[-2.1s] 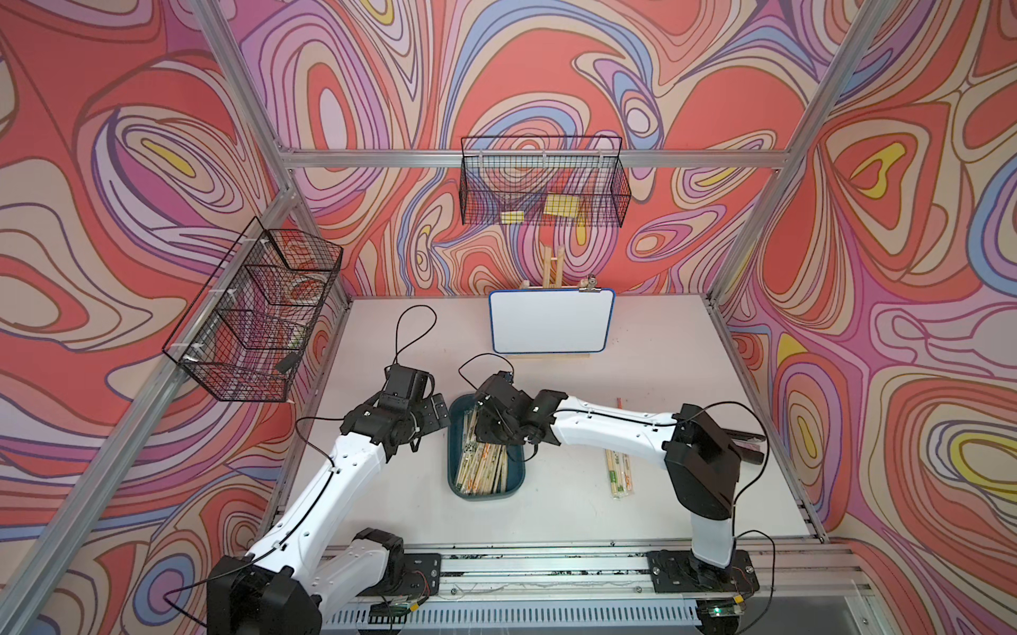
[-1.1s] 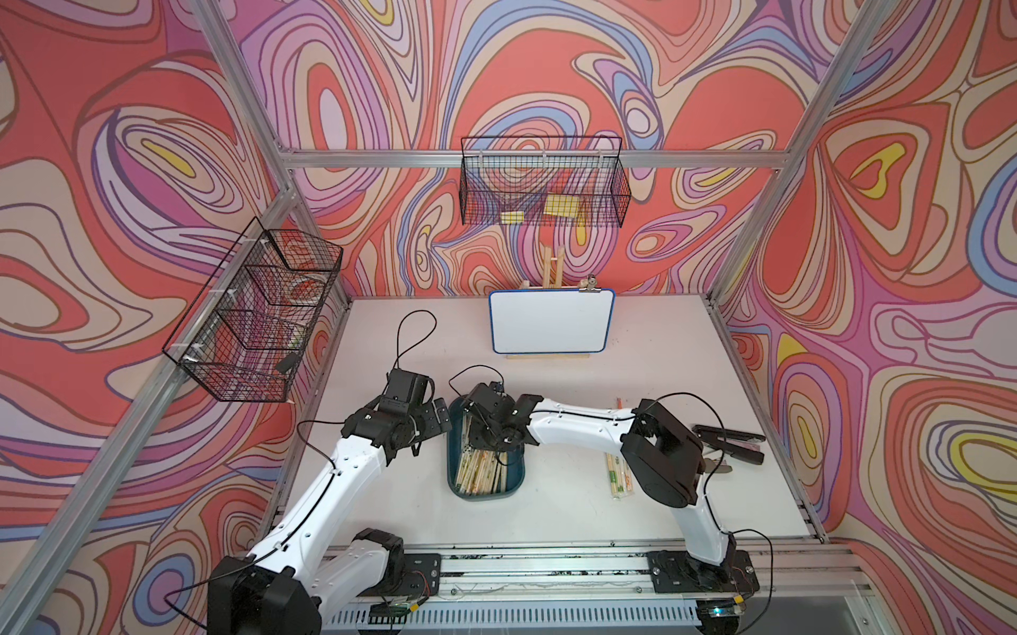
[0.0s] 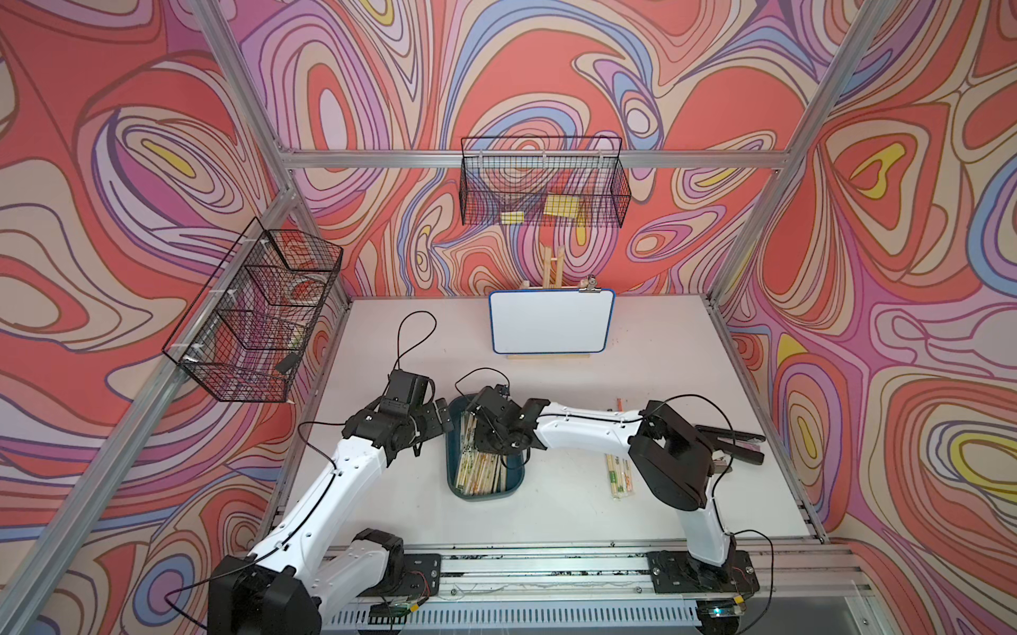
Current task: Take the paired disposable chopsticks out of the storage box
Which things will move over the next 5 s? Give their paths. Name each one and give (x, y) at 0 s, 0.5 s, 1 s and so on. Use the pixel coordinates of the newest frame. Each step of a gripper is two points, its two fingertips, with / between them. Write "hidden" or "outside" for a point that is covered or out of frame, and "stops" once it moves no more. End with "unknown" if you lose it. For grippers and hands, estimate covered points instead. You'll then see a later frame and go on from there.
wrapped chopstick pair with red print: (475, 448) (476, 447) (478, 446) (481, 445) (496, 441) (530, 439) (573, 442) (594, 451) stops
robot's left gripper: (407, 432)/(446, 416) (408, 431)/(447, 415) (409, 431)/(448, 415) (413, 432)/(452, 416) (424, 433)/(462, 418) (443, 431)/(482, 419) stops
robot's right gripper: (479, 443)/(488, 444) (481, 443)/(485, 444) (483, 442)/(484, 443) (484, 434)/(485, 434) (494, 417)/(495, 417) (535, 408)/(536, 408) (576, 431)/(577, 432) (591, 444)/(592, 444) stops

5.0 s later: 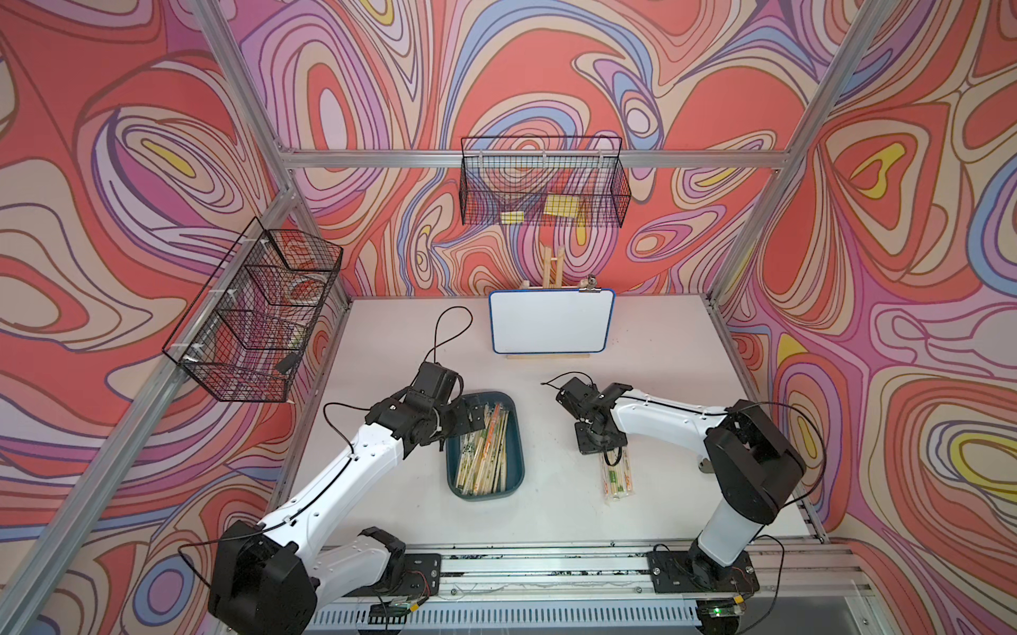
clear-wrapped wooden chopstick pair: (478, 449) (478, 449) (478, 449) (478, 449) (478, 449) (478, 449) (478, 449) (478, 449) (480, 448) (490, 442) (524, 435)
robot's left gripper: (444, 427)/(483, 415) (444, 427)/(483, 415) (431, 425)/(471, 413) (410, 427)/(450, 411) (401, 429)/(441, 410) (402, 430)/(441, 411) (403, 434)/(442, 415) (403, 435)/(442, 416) (405, 435)/(444, 416) (412, 434)/(450, 416) (430, 435)/(467, 419)
robot's right gripper: (599, 444)/(600, 444) (592, 439)/(604, 437) (565, 414)/(586, 415) (496, 414)/(515, 416) (475, 431)/(490, 435) (474, 440)/(487, 444) (472, 443)/(484, 447) (473, 447)/(479, 449) (477, 446)/(481, 447) (484, 430)/(487, 430) (517, 414)/(521, 414)

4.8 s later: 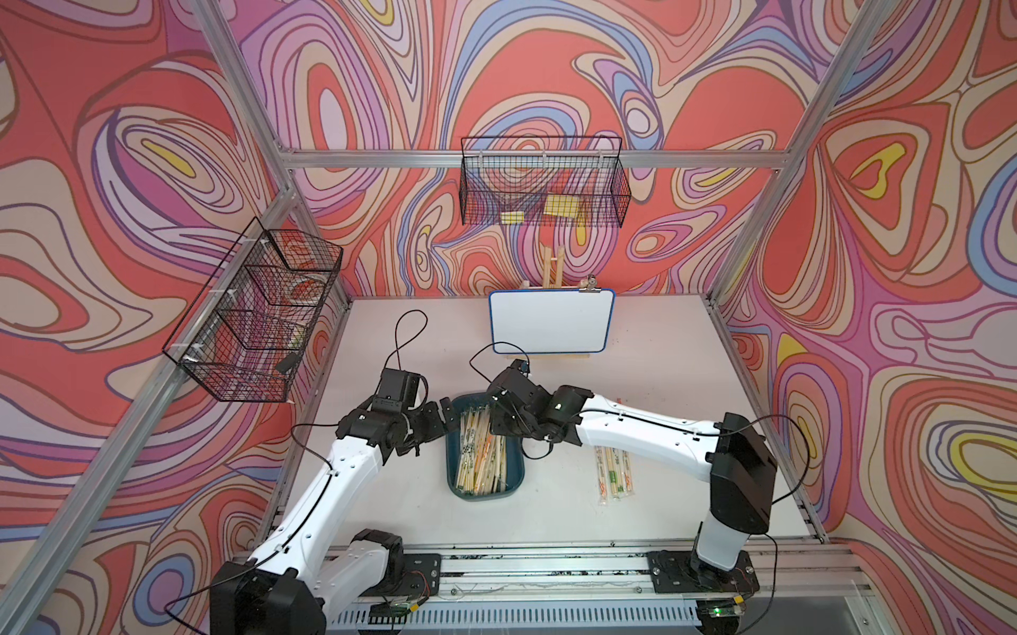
clear-wrapped wooden chopstick pair: (501, 438) (550, 432) (574, 444) (590, 451) stops
robot's left gripper: (422, 435)/(458, 417) (445, 435)/(482, 422) (449, 432)/(487, 419) (449, 431)/(487, 419) (449, 431)/(487, 418) (449, 431)/(487, 418) (447, 430)/(485, 417) (441, 416)/(480, 396) (422, 425)/(455, 389) (424, 433)/(451, 389) (436, 429)/(462, 385)
robot's right gripper: (496, 419)/(499, 420) (545, 417)/(549, 417) (575, 432)/(578, 432) (585, 445)/(589, 445) (587, 445)/(590, 445) (585, 446)/(593, 445) (575, 436)/(587, 436) (520, 408)/(531, 410) (488, 412)/(498, 417) (475, 417)/(484, 421) (482, 424)/(488, 427)

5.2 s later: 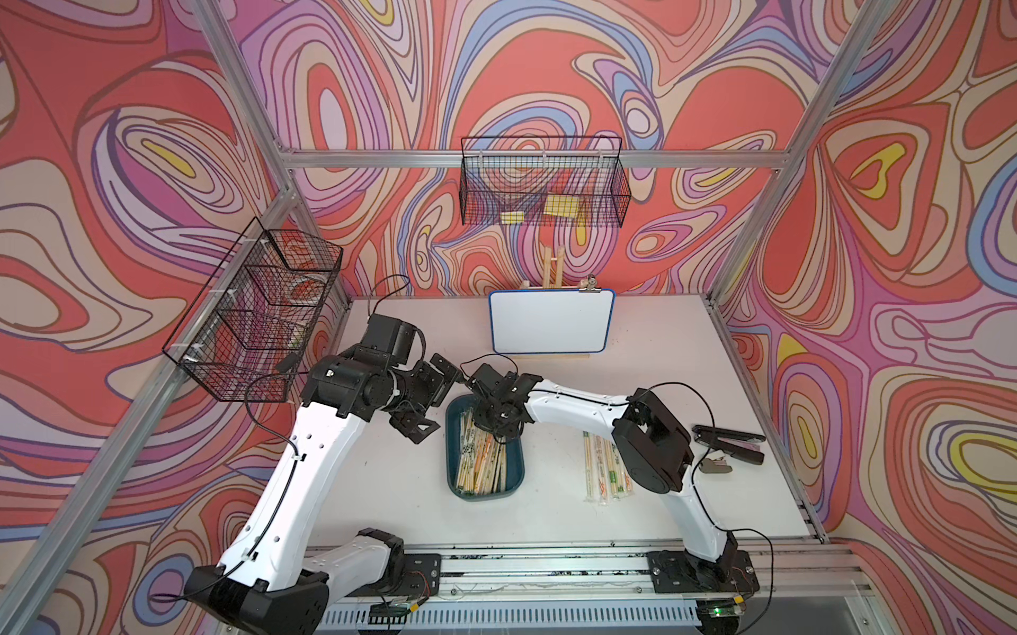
robot's left gripper: (439, 424)/(465, 381) (438, 416)/(464, 373) (427, 425)/(457, 385) (424, 418)/(457, 385) (421, 416)/(455, 385) (419, 420)/(454, 391) stops

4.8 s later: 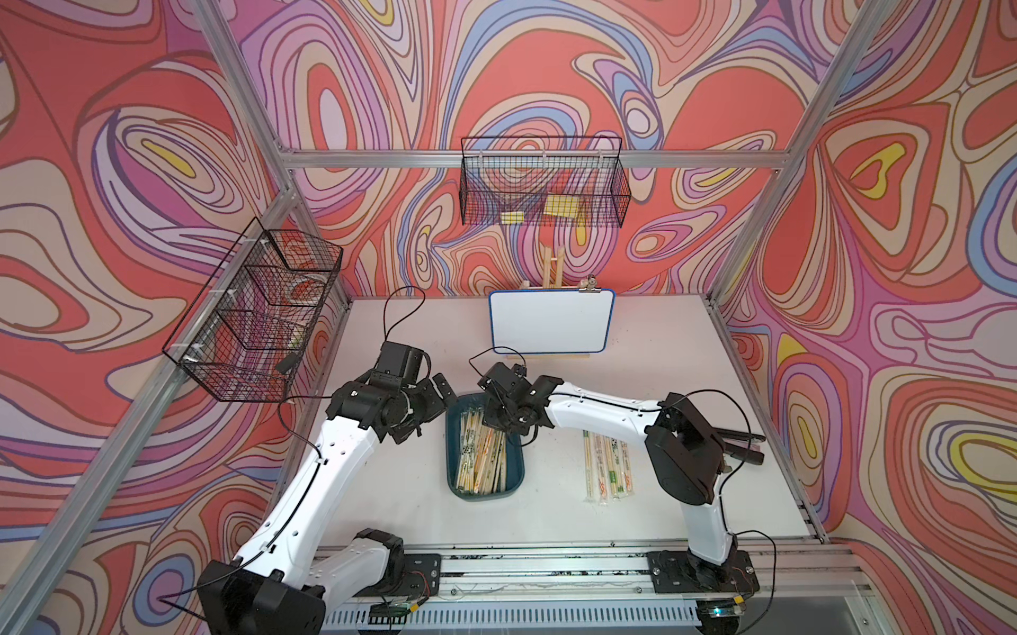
wrapped chopstick pair with red print: (491, 449) (491, 449) (491, 449) (491, 449) (491, 449) (491, 449) (491, 447) (499, 440) (524, 443) (553, 450) (575, 454)
robot's left gripper: (416, 422)/(452, 396) (416, 424)/(453, 398) (417, 425)/(453, 399) (416, 426)/(453, 401) (416, 427)/(453, 402) (416, 430)/(453, 405) (416, 430)/(453, 405) (416, 430)/(453, 405) (411, 431)/(451, 413) (421, 439)/(462, 422) (425, 441)/(466, 425)
robot's right gripper: (494, 421)/(495, 421) (497, 425)/(502, 427) (496, 425)/(503, 428) (488, 427)/(498, 430) (487, 429)/(495, 432) (490, 430)/(493, 431) (487, 419)/(490, 420) (492, 414)/(495, 415) (537, 395)/(540, 395) (558, 424)/(562, 424) (570, 432)/(573, 432)

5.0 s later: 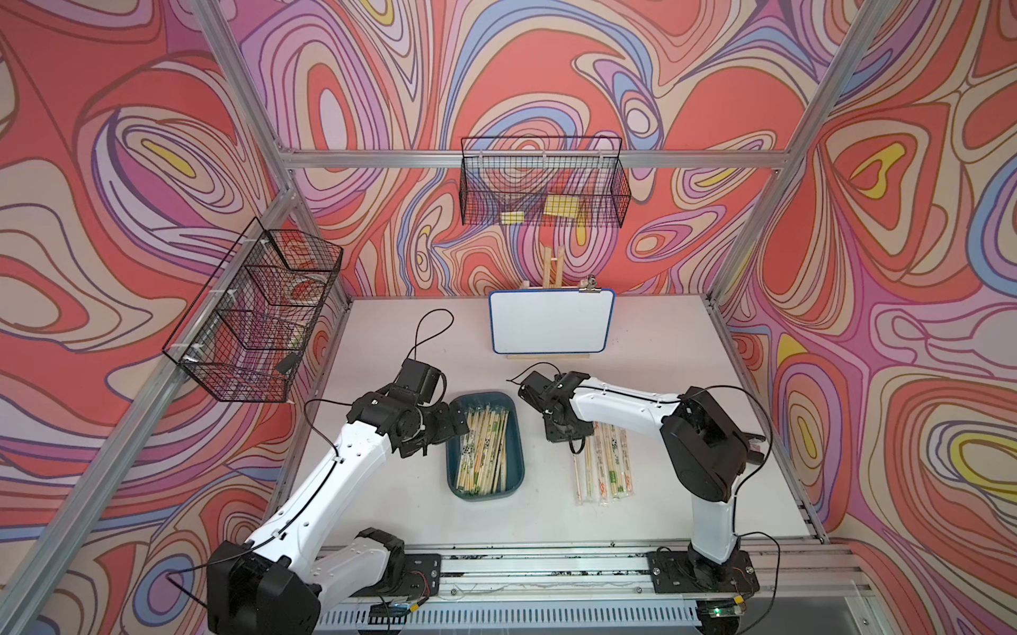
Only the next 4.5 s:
robot's left gripper: (425, 441)/(466, 425) (428, 441)/(468, 425) (429, 441)/(469, 425) (427, 443)/(468, 427) (418, 444)/(459, 428) (399, 441)/(439, 420) (395, 445)/(432, 422) stops
robot's right gripper: (570, 432)/(573, 432) (576, 433)/(579, 432) (573, 432)/(583, 431) (566, 422)/(580, 422) (525, 418)/(539, 418) (491, 430)/(505, 431) (480, 428)/(492, 429) (476, 430)/(486, 431) (467, 428)/(478, 430) (468, 429)/(477, 431)

